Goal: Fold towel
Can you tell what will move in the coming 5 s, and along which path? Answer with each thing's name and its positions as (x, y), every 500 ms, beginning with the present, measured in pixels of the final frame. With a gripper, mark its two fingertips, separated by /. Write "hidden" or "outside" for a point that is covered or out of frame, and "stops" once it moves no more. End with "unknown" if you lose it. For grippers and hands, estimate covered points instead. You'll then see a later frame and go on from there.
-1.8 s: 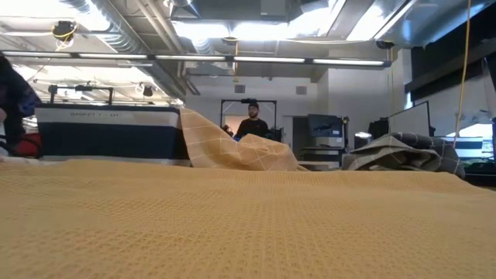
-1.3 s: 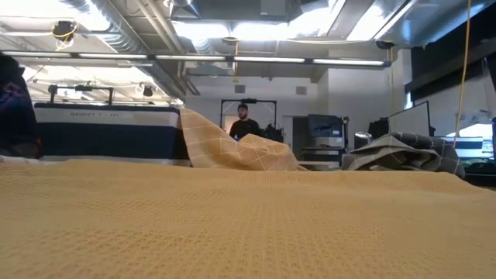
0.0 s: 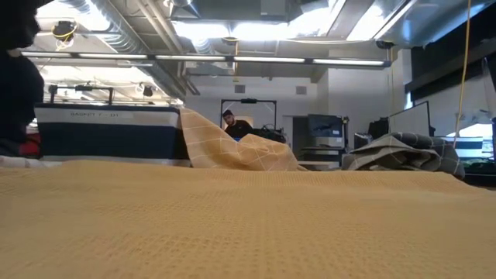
robot's left gripper: outside outside outside (90, 102)/(53, 81) (45, 169)/outside (28, 200)/outside (50, 197)/(14, 203) (50, 197)/(14, 203) (43, 199)/outside (57, 178)/(8, 181) (49, 194)/(4, 202)
robot's right gripper: outside outside outside outside/(462, 134) outside/(467, 158) outside/(456, 165) outside/(488, 151) outside/(494, 196) outside stops

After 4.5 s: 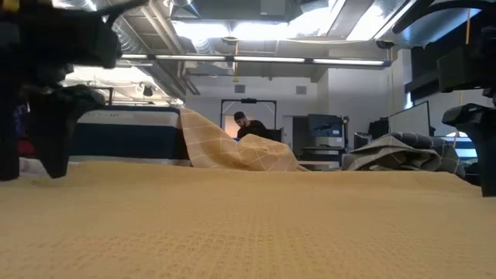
yellow waffle-weave towel: (248, 220) (248, 220) (248, 220) (248, 220) (248, 220) (248, 220) (247, 215) (248, 151) (255, 115) (258, 110) (260, 123)
robot's left gripper: (57, 178)/(8, 181) (49, 194)/(4, 202) (44, 200)/outside (43, 201)/outside (41, 201)/outside (22, 205)/(13, 207) (27, 193)/(26, 193) (88, 74)/(88, 74) (108, 36)/(108, 36) outside (130, 30)/(130, 30)
robot's right gripper: outside outside outside outside outside outside outside (488, 75)/(488, 75) (468, 31)/(468, 31) outside (452, 22)/(452, 22)

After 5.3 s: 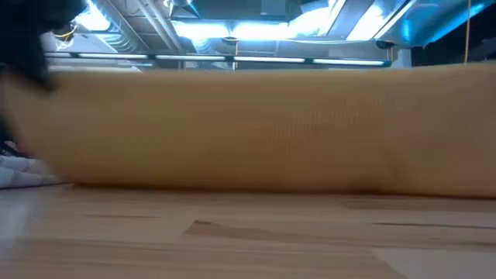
yellow waffle-weave towel: (260, 130) (255, 162) (249, 194) (248, 200) (248, 199) (245, 197) (245, 198) (248, 201) (248, 197) (248, 191) (253, 175)
robot's left gripper: (55, 91)/(54, 92) outside (32, 62)/outside (69, 161)/(55, 158) (77, 178)/(67, 176) (94, 173)/(85, 168) (90, 175)/(82, 171) (94, 169)/(90, 167) (85, 168)/(85, 168) (106, 146)/(106, 146) (129, 134)/(129, 134)
robot's right gripper: outside outside outside outside/(491, 142) (466, 133)/(450, 146) (467, 140)/(447, 150) outside outside outside (492, 129)/(492, 129) (471, 134)/(471, 134)

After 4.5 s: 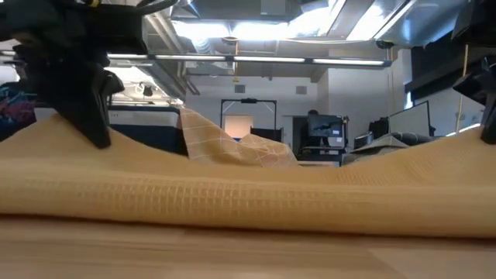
yellow waffle-weave towel: (248, 191) (253, 175) (250, 181) (248, 185) (248, 187) (249, 188) (250, 188) stops
robot's left gripper: (106, 146)/(106, 146) (129, 134)/(129, 134) (125, 146)/(125, 146) (139, 113)/(134, 110) (96, 183)/(87, 188) (169, 106)/(164, 100) (295, 128)/(297, 127) (332, 157)/(337, 158) (334, 156)/(338, 157) (330, 159)/(334, 160) (325, 165)/(328, 167)
robot's right gripper: (492, 129)/(492, 129) (471, 134)/(471, 134) (471, 153)/(466, 151) (432, 73)/(418, 80) (458, 195)/(428, 189) outside/(465, 107) outside outside outside outside outside

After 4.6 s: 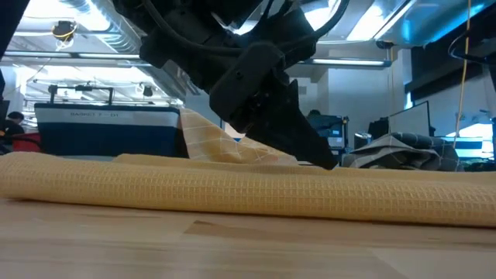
yellow waffle-weave towel: (253, 189) (253, 188) (254, 187) (264, 177) (271, 161) (255, 157) (236, 156) (210, 157) (199, 155) (184, 149) (167, 149)
robot's left gripper: (327, 163)/(330, 165) (325, 165)/(328, 167) (325, 164)/(329, 166) (334, 154)/(339, 155) (332, 157)/(337, 158) (287, 129)/(287, 128) (169, 196)/(159, 201) (191, 190)/(183, 194) (77, 132)/(59, 128) (91, 194)/(78, 197) (84, 172)/(68, 171)
robot's right gripper: outside outside outside (448, 96)/(449, 100) (363, 44)/(364, 48) (325, 47)/(326, 50) (287, 47)/(288, 50) (212, 38)/(213, 42) (208, 34)/(210, 38) (158, 24)/(160, 28) (136, 49)/(138, 53)

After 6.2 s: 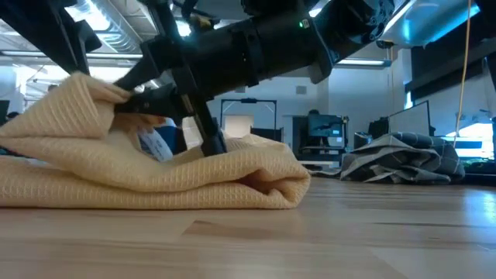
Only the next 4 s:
yellow waffle-weave towel: (135, 164) (129, 157) (155, 178) (155, 178) (153, 177) (152, 177) (154, 177) (157, 178) (163, 180)
robot's left gripper: (84, 80)/(70, 69) (84, 74)/(70, 62) (87, 57)/(74, 41) (103, 124)/(94, 112) (67, 194)/(53, 191) (188, 93)/(186, 85) (214, 176)/(220, 178) (233, 109)/(238, 102) (111, 146)/(100, 125)
robot's right gripper: (93, 81)/(96, 86) (63, 35)/(86, 79) (62, 32)/(87, 79) (164, 90)/(182, 106) (240, 181)/(244, 176) (254, 78)/(257, 88) (213, 194)/(220, 185) (238, 85)/(231, 101) (260, 137)/(262, 131)

